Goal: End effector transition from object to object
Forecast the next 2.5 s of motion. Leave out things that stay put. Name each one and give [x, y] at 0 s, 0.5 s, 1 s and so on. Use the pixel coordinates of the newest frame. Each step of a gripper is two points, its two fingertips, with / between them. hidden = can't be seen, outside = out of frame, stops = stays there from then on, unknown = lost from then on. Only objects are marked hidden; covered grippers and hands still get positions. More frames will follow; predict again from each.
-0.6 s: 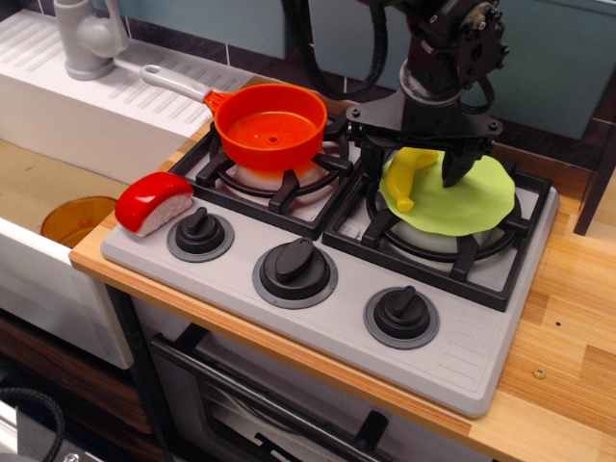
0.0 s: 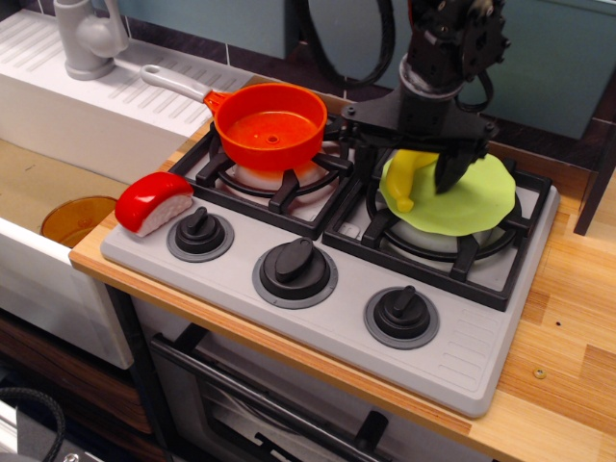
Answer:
black robot gripper: [364, 183]/[440, 193] [355, 125]/[440, 139] [311, 60]/[401, 76] [209, 58]/[290, 81] [159, 95]/[233, 118] [119, 125]/[187, 147]

